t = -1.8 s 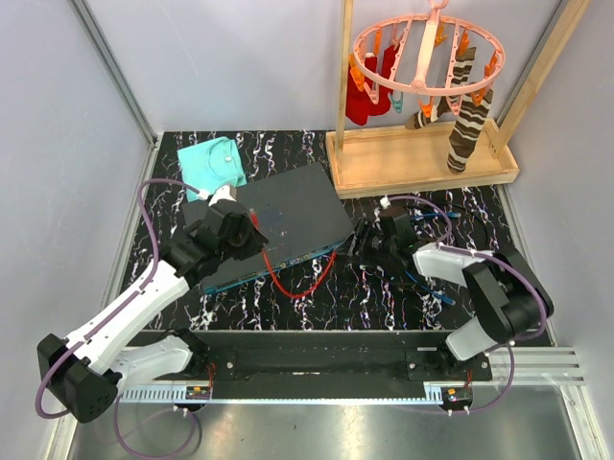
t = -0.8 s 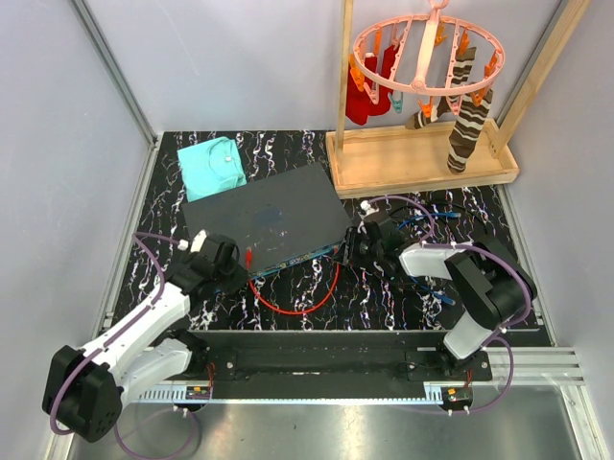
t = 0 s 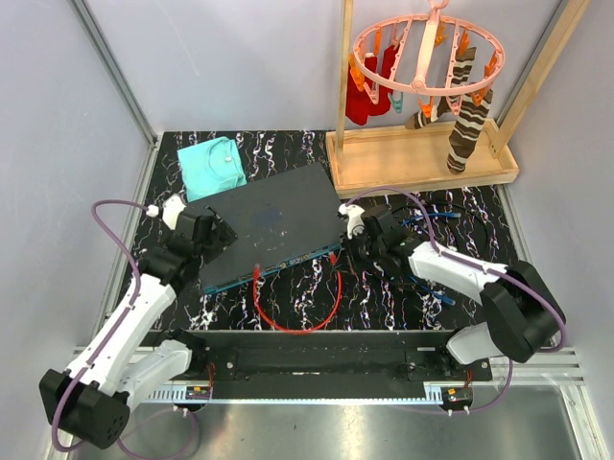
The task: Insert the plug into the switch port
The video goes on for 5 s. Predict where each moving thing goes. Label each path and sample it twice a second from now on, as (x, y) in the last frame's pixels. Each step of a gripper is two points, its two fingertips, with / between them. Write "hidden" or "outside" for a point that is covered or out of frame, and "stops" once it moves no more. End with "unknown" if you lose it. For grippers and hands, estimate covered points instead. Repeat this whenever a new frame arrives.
red ethernet cable: (299, 303) (308, 297) (298, 284) (293, 279) (275, 316) (265, 334) (262, 337) (259, 340) (261, 338) (265, 336) (273, 330)
left gripper: (236, 236)/(217, 255) (220, 244)/(204, 260) (225, 250)/(208, 266) (229, 252)/(212, 269) (238, 258)/(221, 275) (252, 259)/(235, 276) (268, 257)/(250, 273) (284, 254)/(265, 270) (281, 258)/(268, 270) (276, 263)/(269, 271) (277, 260)/(272, 267)
right gripper: (341, 259)/(354, 274) (348, 252)/(356, 257) (337, 239)/(343, 245) (330, 229)/(336, 235) (308, 255)/(323, 266) (295, 272)/(315, 284) (291, 278)/(312, 288) (287, 284)/(309, 292) (288, 279)/(306, 289) (290, 271)/(304, 284) (286, 272)/(300, 283)

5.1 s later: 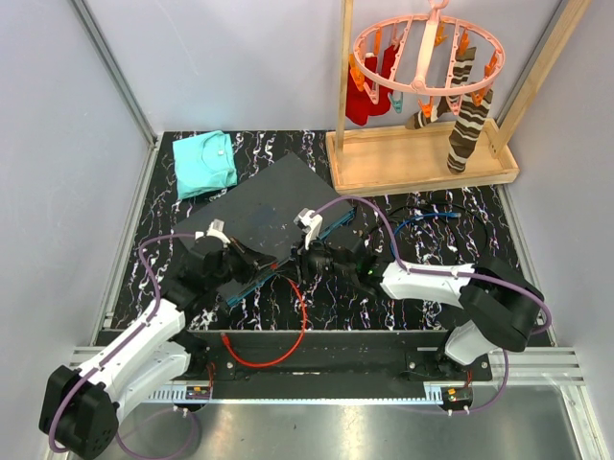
red ethernet cable: (274, 329) (275, 329) (275, 329) (272, 333) (263, 341) (255, 348) (250, 352) stops
left gripper: (277, 260)/(272, 266) (277, 260)/(272, 266) (277, 260)/(272, 267) (270, 251)/(263, 259) (251, 228)/(236, 238) (232, 204)/(210, 216) stops
right gripper: (285, 272)/(299, 283) (286, 272)/(300, 283) (287, 272)/(302, 284) (284, 275)/(299, 288) (274, 285)/(279, 294) (263, 295)/(260, 301) (256, 299)/(252, 304) (253, 299)/(250, 305) stops

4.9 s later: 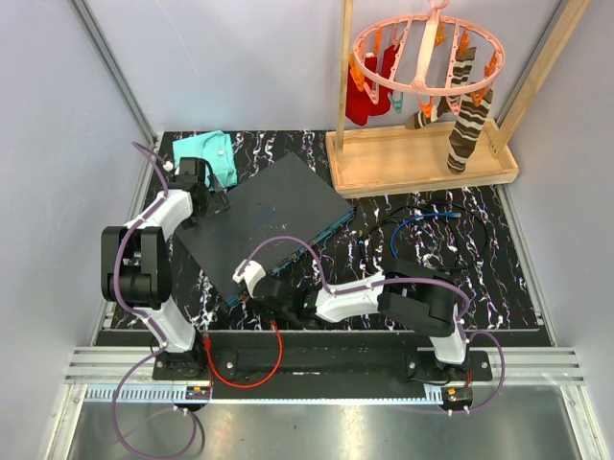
left gripper: (228, 206)/(206, 217) (229, 206)/(207, 216) (229, 205)/(207, 216) (229, 205)/(207, 216) (229, 203)/(207, 215) (227, 200)/(205, 212) (227, 203)/(204, 215) (227, 208)/(204, 219) (224, 228)/(201, 245) (225, 251)/(204, 272) (231, 260)/(209, 281)
right gripper: (250, 297)/(247, 303) (250, 297)/(246, 302) (250, 296)/(246, 302) (249, 296)/(246, 302) (247, 295)/(243, 301) (235, 294)/(231, 300) (240, 294)/(236, 300) (247, 294)/(243, 300) stops

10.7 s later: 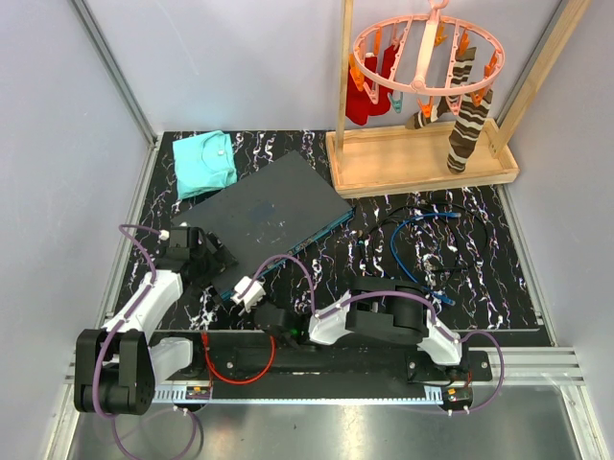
red ethernet cable: (243, 349) (242, 349) (241, 347) (241, 344) (241, 344) (245, 344) (258, 345) (267, 345) stops
left gripper: (236, 263)/(213, 283) (237, 263)/(214, 283) (236, 261)/(214, 282) (235, 259)/(214, 281) (237, 262)/(218, 283) (244, 269)/(226, 289) (260, 281)/(242, 298) (257, 266)/(234, 284) (242, 236)/(214, 253) (227, 206)/(194, 222) (225, 204)/(190, 222)
right gripper: (244, 296)/(240, 302) (243, 295)/(239, 301) (240, 293)/(236, 298) (237, 288)/(233, 294) (237, 288)/(233, 294) (245, 289)/(241, 295) (265, 292)/(261, 298) stops

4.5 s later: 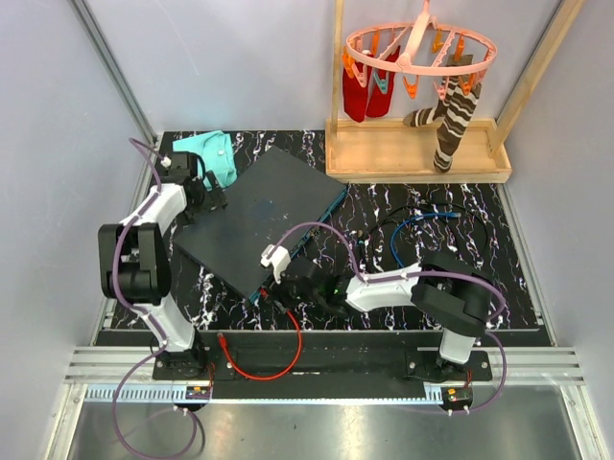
left gripper: (225, 203)/(192, 219) (225, 204)/(190, 222) (217, 203)/(185, 220) (214, 205)/(183, 221) (214, 204)/(183, 221) (214, 204)/(184, 222) (218, 204)/(186, 224) (221, 216)/(193, 231) (236, 233)/(208, 242) stops
right gripper: (270, 290)/(266, 297) (267, 289)/(263, 295) (267, 288)/(263, 295) (265, 288)/(261, 295) (262, 287)/(258, 293) (260, 285)/(258, 293) (271, 280)/(289, 301) (339, 239)/(354, 258) (388, 243)/(409, 248) (393, 249)/(405, 252) (396, 248)/(403, 249)

